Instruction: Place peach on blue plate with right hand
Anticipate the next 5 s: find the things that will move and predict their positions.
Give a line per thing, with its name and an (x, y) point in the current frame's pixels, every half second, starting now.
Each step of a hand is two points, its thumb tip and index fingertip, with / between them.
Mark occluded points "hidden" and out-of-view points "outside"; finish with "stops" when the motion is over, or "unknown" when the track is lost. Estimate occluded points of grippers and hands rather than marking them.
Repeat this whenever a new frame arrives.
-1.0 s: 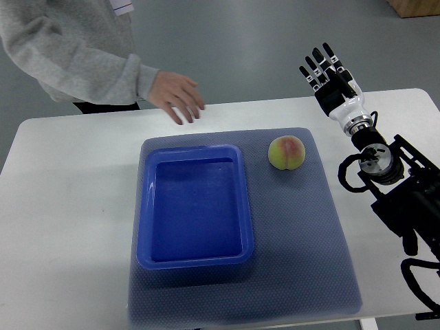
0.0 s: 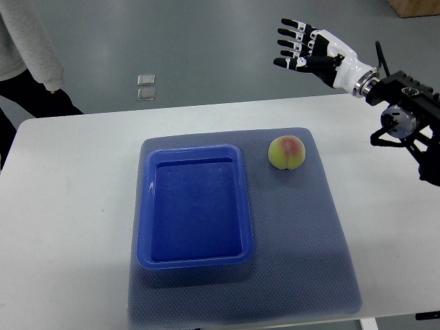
yellow-red peach: (287, 153) (287, 153) (287, 153) (287, 153) (285, 153) (288, 100) (262, 55) (195, 105) (175, 174) (194, 198) (193, 199)
right black-and-white robot hand: (275, 62)/(283, 21) (315, 115)/(288, 79) (300, 143)/(276, 109) (291, 161)/(269, 126) (281, 169)/(266, 142) (283, 119)/(265, 95) (258, 78)/(233, 50) (192, 128)/(168, 102) (172, 193)/(152, 172) (192, 215)/(171, 192) (190, 168)/(164, 126)

